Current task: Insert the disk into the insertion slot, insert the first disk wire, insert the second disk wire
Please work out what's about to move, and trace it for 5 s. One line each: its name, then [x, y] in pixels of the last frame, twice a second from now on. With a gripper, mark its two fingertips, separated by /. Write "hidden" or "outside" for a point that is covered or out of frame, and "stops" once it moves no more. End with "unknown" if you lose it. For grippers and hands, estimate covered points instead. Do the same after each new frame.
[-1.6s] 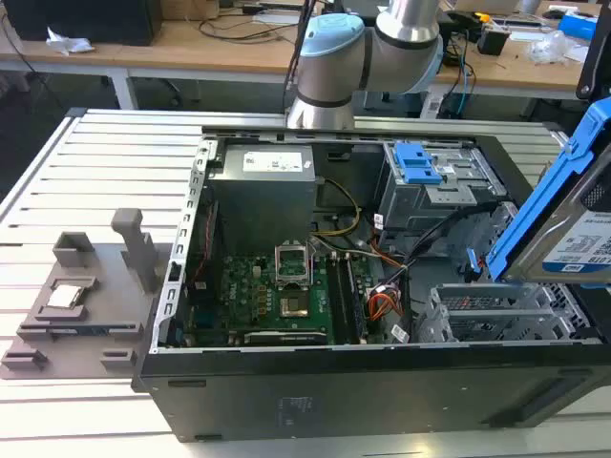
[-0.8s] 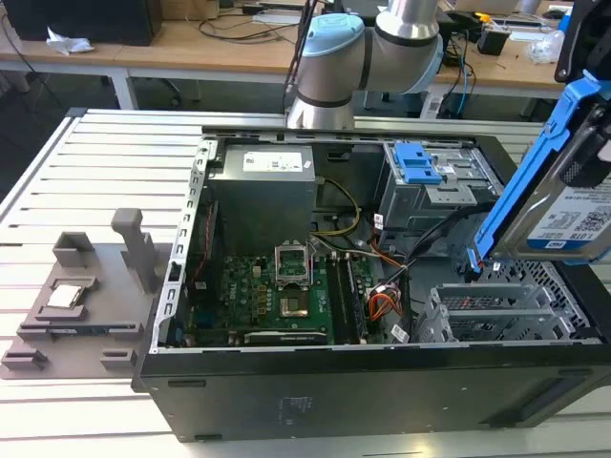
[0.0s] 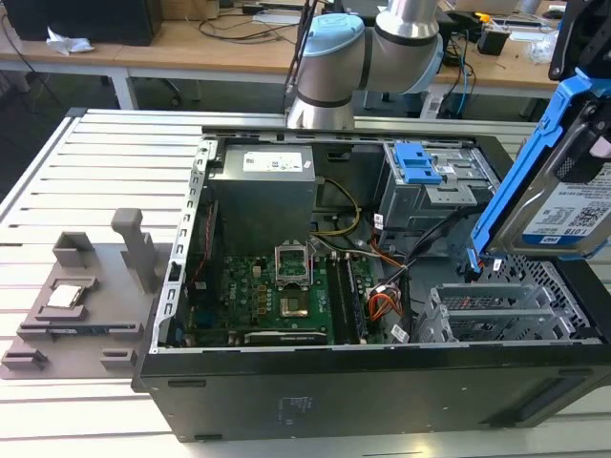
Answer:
hard disk in blue caddy: [575, 174] [572, 177] [569, 181] [566, 184] [563, 188] [560, 192] [557, 196] [554, 199] [552, 201] [549, 204] [546, 210]
gripper: [552, 151]/[572, 173] [549, 156]/[568, 178] [546, 160]/[565, 182] [543, 165]/[562, 187] [540, 170]/[558, 193] [537, 176]/[554, 198] [535, 179]/[552, 201] [533, 181]/[550, 203] [531, 184]/[548, 206] [528, 185]/[544, 208] [524, 190]/[540, 213]

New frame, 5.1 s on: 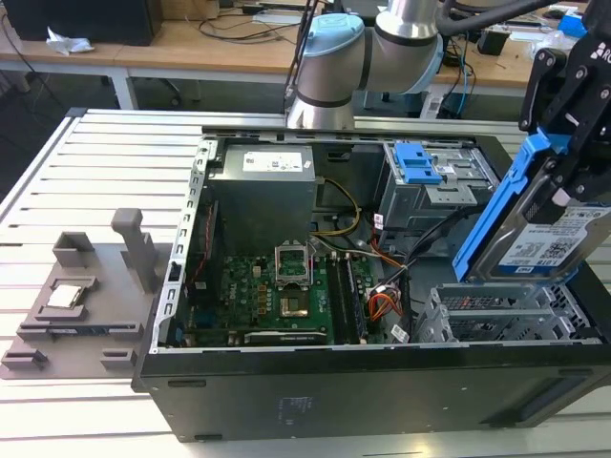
hard disk in blue caddy: [545, 211] [542, 218] [538, 225] [534, 232] [529, 239] [525, 246] [522, 252] [518, 259] [515, 264] [514, 267] [512, 269]
gripper: [524, 191]/[540, 214] [523, 199]/[539, 222] [520, 207]/[536, 230] [515, 215]/[530, 238] [509, 220]/[523, 244] [505, 226]/[519, 249] [500, 234]/[514, 257] [497, 239]/[510, 262] [495, 242]/[508, 265] [493, 245]/[506, 268] [491, 248]/[504, 271]

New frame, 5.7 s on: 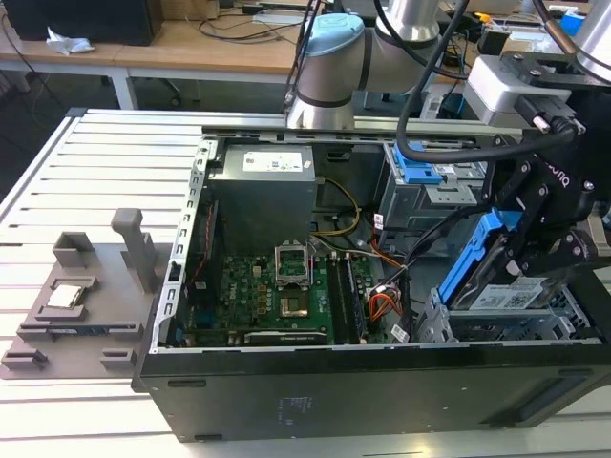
hard disk in blue caddy: [510, 273] [501, 288] [493, 304] [485, 319] [481, 325] stops
gripper: [489, 252]/[501, 275] [487, 248]/[503, 278] [488, 249]/[503, 277] [492, 259]/[497, 268] [494, 263]/[495, 264] [495, 263]/[495, 264] [505, 260]/[505, 261] [511, 262]/[512, 262] [509, 269]/[509, 270] [507, 277]/[507, 277] [513, 278]/[513, 279]

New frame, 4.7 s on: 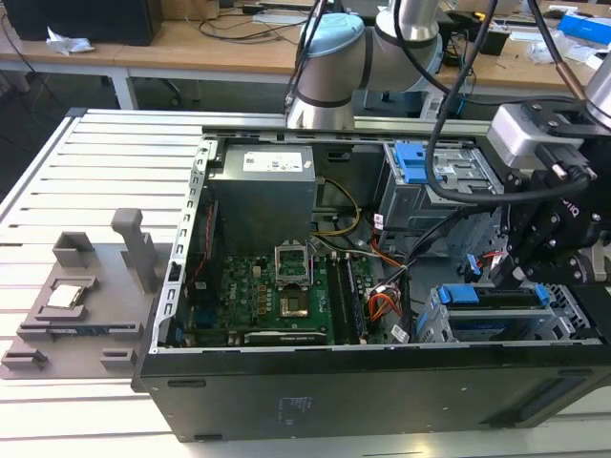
gripper: [507, 278]/[507, 279] [516, 278]/[516, 279] [516, 278]/[516, 279] [516, 278]/[516, 279] [516, 277]/[517, 280] [511, 268]/[523, 289] [519, 255]/[532, 277] [520, 254]/[533, 276] [516, 248]/[529, 269] [507, 230]/[519, 249] [502, 219]/[513, 237]

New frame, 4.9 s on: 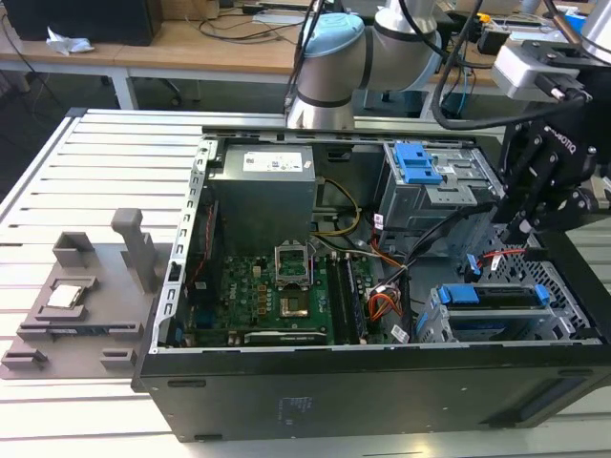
gripper: [503, 222]/[515, 240] [501, 214]/[512, 231] [509, 211]/[521, 228] [517, 213]/[530, 230] [525, 224]/[538, 242] [532, 231]/[546, 249] [531, 241]/[545, 259] [535, 248]/[540, 255] [535, 248]/[540, 254] [537, 246]/[541, 252] [533, 244]/[537, 250]

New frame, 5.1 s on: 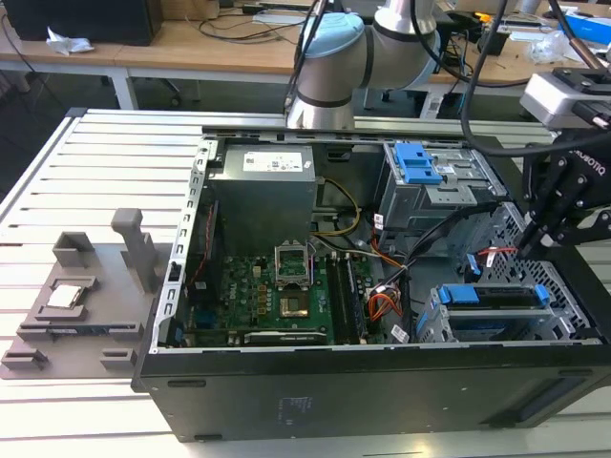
red disk power wire with black connector: [508, 251] [508, 253] [508, 255] [509, 257] [509, 260] [507, 262] [505, 265] [503, 269] [501, 271] stops
gripper: [530, 245]/[534, 250] [525, 245]/[529, 250] [524, 245]/[527, 250] [523, 244]/[527, 250] [526, 248]/[529, 254] [535, 263]/[538, 269] [537, 269]/[541, 275] [529, 266]/[532, 272] [519, 270]/[522, 275] [516, 274]/[519, 280] [518, 276]/[521, 282]

